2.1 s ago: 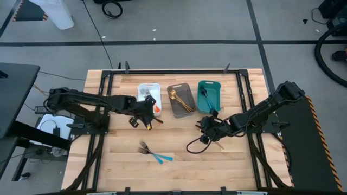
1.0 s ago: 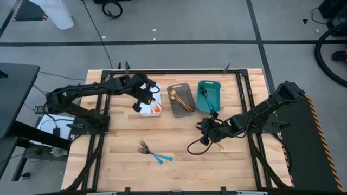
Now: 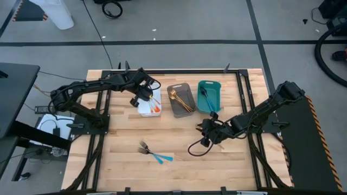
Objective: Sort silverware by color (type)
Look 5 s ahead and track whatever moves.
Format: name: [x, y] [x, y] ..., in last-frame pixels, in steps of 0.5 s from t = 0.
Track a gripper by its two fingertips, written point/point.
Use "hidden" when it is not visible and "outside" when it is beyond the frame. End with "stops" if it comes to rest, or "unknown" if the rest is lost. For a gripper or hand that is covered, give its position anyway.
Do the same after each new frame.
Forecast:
robot's left gripper: [151, 95]/[151, 96] [149, 97]/[149, 98] [150, 102]/[150, 103] [150, 102]/[149, 103] [153, 95]/[151, 98] [156, 103]/[154, 107] [158, 120]/[156, 124] [157, 128]/[156, 132] [158, 141]/[157, 145] [162, 148]/[161, 152] [163, 152]/[162, 156]

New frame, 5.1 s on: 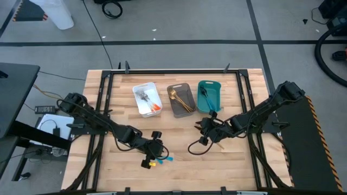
robot's left gripper: [164, 152]/[162, 157] [164, 155]/[162, 159] [161, 154]/[160, 158] [157, 153]/[156, 157] [157, 152]/[156, 156] [156, 154]/[156, 154] [156, 153]/[156, 153] [157, 149]/[157, 150] [157, 149]/[157, 150] [158, 152]/[157, 154] [158, 152]/[157, 155]

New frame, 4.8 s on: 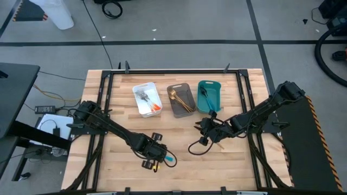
blue-handled fork: [156, 153] [156, 153] [156, 153] [155, 150] [154, 148] [154, 148] [154, 148] [154, 148] [154, 148] [156, 146] [161, 142]
robot's left gripper: [159, 152]/[158, 155] [158, 152]/[157, 155] [158, 153]/[158, 153] [155, 151]/[155, 151] [154, 147]/[154, 147] [153, 144]/[153, 144] [151, 146]/[150, 148] [150, 147]/[149, 149] [150, 147]/[150, 149] [149, 148]/[149, 148] [155, 140]/[155, 141]

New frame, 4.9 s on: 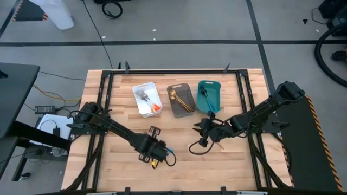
blue-handled fork: [159, 143] [169, 136] [178, 129] [184, 122] [185, 121] [186, 120] [189, 115] [195, 107] [204, 97] [208, 94] [209, 94]
robot's left gripper: [153, 143]/[153, 143] [164, 131]/[164, 131] [175, 123]/[175, 124] [183, 117]/[183, 117] [184, 114]/[184, 114] [186, 115]/[185, 116] [185, 129]/[184, 133] [178, 138]/[177, 142] [177, 141]/[176, 145] [173, 139]/[173, 143] [171, 136]/[171, 141]
robot's right gripper: [193, 128]/[194, 125] [189, 131]/[190, 128] [186, 131]/[187, 126] [186, 128]/[188, 122] [186, 123]/[187, 120] [186, 121]/[186, 121] [191, 118]/[191, 117] [197, 109]/[197, 109] [206, 97]/[206, 96] [213, 91]/[213, 91] [213, 93]/[214, 93]

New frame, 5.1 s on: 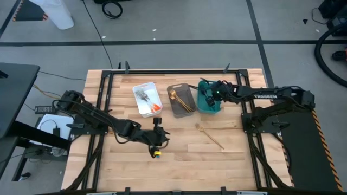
robot's left gripper: [170, 135]/[170, 139] [169, 132]/[169, 136] [169, 132]/[169, 136] [168, 132]/[168, 136] [168, 132]/[168, 136] [167, 132]/[167, 136] stops
robot's right gripper: [213, 93]/[213, 93] [212, 96]/[212, 96] [211, 98]/[211, 98] [213, 100]/[214, 99] [213, 99]/[215, 98] [207, 96]/[209, 95] [197, 112]/[198, 110] [203, 126]/[204, 123] [204, 132]/[206, 128] [209, 137]/[212, 132] [212, 140]/[216, 135]

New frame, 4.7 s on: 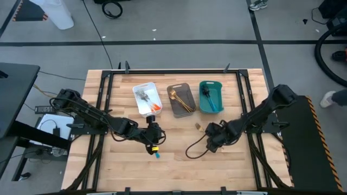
gold fork: [209, 136] [209, 136] [208, 137] [207, 136] [201, 130] [192, 124] [184, 110] [176, 94] [178, 97] [181, 99] [183, 100]
robot's left gripper: [165, 132]/[165, 136] [166, 132]/[167, 137] [166, 132]/[167, 137] [166, 132]/[166, 137] [171, 132]/[170, 136] [174, 129]/[174, 134] [168, 130]/[168, 135] [167, 130]/[167, 134] [166, 126]/[167, 130] stops
robot's right gripper: [210, 140]/[214, 135] [213, 141]/[216, 136] [215, 142]/[218, 139] [216, 141]/[216, 141] [206, 137]/[207, 137] [196, 127]/[197, 126] [186, 114]/[187, 113] [183, 100]/[184, 100] [185, 103]/[185, 103] [187, 103]/[188, 103] [185, 102]/[188, 99]

